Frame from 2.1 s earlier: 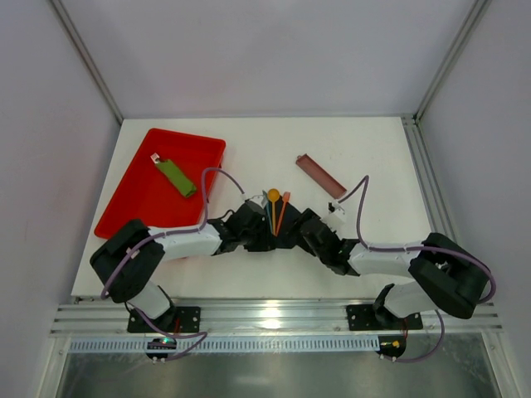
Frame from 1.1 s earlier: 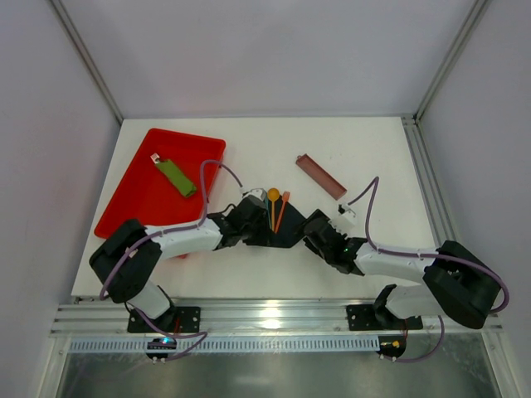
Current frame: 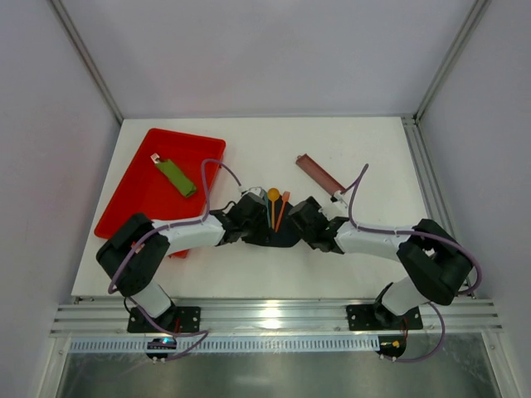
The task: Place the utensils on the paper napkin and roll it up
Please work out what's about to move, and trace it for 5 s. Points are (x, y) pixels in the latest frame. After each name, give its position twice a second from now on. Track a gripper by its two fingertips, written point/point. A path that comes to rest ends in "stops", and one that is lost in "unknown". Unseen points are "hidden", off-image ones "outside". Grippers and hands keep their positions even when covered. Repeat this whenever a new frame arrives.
robot's right gripper: (291, 217)/(307, 234) (279, 214)/(295, 227) (272, 220)/(289, 226) (276, 214)/(295, 221) (292, 219)/(311, 231) (290, 217)/(306, 234) (287, 220)/(300, 239) (291, 216)/(303, 233) (295, 222)/(304, 230) (296, 220)/(305, 228) (303, 227)/(307, 229)

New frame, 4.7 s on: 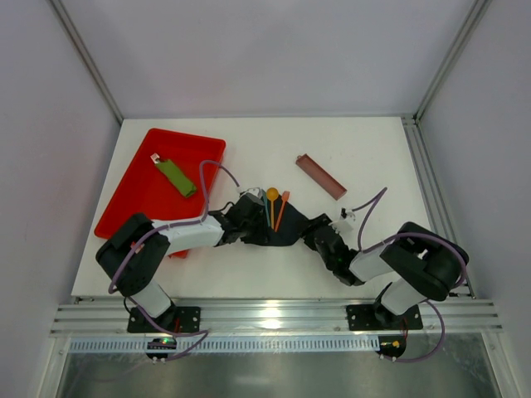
black paper napkin: (275, 222) (275, 222) (275, 222) (275, 223) (279, 225) (278, 225) (274, 224) (270, 224) (263, 223) (261, 222) (257, 222)
robot's left gripper: (262, 238)/(268, 238) (263, 238)/(269, 238) (263, 239)/(269, 238) (263, 239)/(269, 238) (266, 241)/(272, 240) (272, 241)/(278, 240) (272, 239)/(279, 238) (270, 238)/(278, 237) (251, 234)/(263, 231) stops
robot's right gripper: (298, 222)/(305, 228) (301, 226)/(305, 228) (297, 223)/(303, 226) (301, 223)/(303, 224) (308, 226)/(308, 227) (305, 220)/(306, 221) (286, 217)/(287, 217) (276, 221)/(277, 221) (274, 219)/(274, 219) (269, 215)/(269, 215) (261, 218)/(265, 218)

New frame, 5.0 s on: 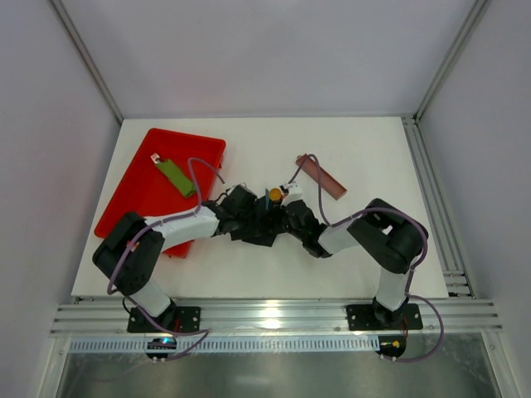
robot's left gripper: (247, 236)/(259, 233) (244, 215)/(258, 211) (248, 213)/(261, 211) (247, 220)/(259, 218) (248, 219)/(257, 218) (247, 220)/(257, 218) (246, 220)/(255, 219) (256, 217)/(259, 216) (259, 219)/(260, 219) stops
robot's right gripper: (260, 219)/(265, 218) (258, 220)/(264, 219) (255, 223)/(263, 220) (255, 224)/(263, 221) (259, 223)/(266, 221) (262, 225)/(265, 224) (259, 230)/(262, 229) (259, 230)/(262, 229) (259, 230)/(262, 229) (263, 221)/(265, 221) (265, 191)/(266, 191)

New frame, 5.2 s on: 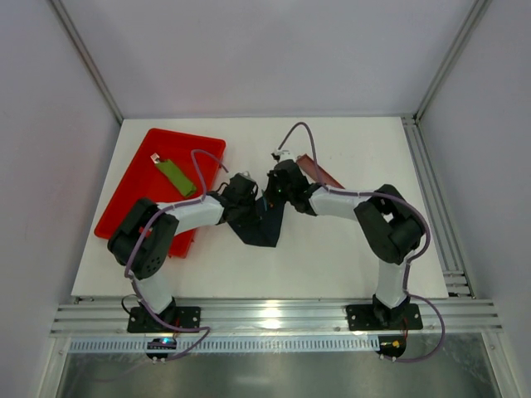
robot's right gripper: (265, 196)/(265, 195) (261, 196)/(261, 196) (263, 200)/(264, 200) (268, 202)/(268, 202) (269, 206)/(269, 206) (271, 207)/(271, 207) (272, 208)/(272, 208) (267, 209)/(268, 209) (263, 227)/(264, 227) (273, 226)/(273, 226) (273, 232)/(274, 232)

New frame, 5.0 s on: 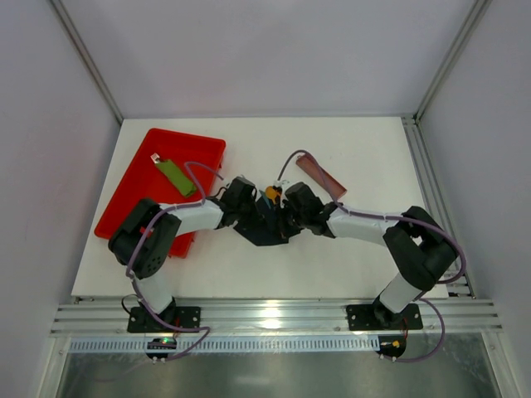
robot's left gripper: (264, 223)/(265, 223) (262, 223)/(263, 223) (262, 223)/(263, 223) (262, 223)/(263, 223) (262, 223)/(263, 223) (262, 224)/(263, 223) (255, 224)/(264, 220) (226, 236)/(247, 231) (228, 231)/(248, 227) (254, 226)/(255, 226) (270, 226)/(270, 226)
robot's right gripper: (274, 234)/(275, 233) (275, 243)/(276, 243) (280, 232)/(280, 232) (279, 242)/(280, 242) (273, 208)/(273, 208) (272, 216)/(272, 216) (270, 216)/(271, 216) stops

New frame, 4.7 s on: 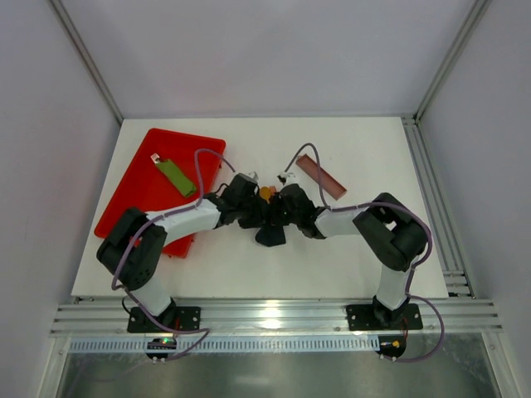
robot's left gripper: (266, 225)/(266, 225) (268, 223)/(268, 223) (264, 222)/(265, 222) (267, 221)/(267, 221) (277, 220)/(277, 220) (278, 220)/(279, 220) (280, 220)/(281, 220) (279, 226)/(280, 226) (279, 226)/(280, 226) (282, 225)/(283, 225) (281, 226)/(287, 226)
robot's right gripper: (266, 217)/(267, 217) (266, 218)/(266, 218) (272, 220)/(272, 220) (273, 226)/(274, 226) (271, 226)/(272, 226) (270, 226)/(270, 226) (275, 227)/(275, 227) (281, 218)/(282, 218) (290, 221)/(290, 221) (287, 226)/(288, 226) (285, 226)/(285, 226)

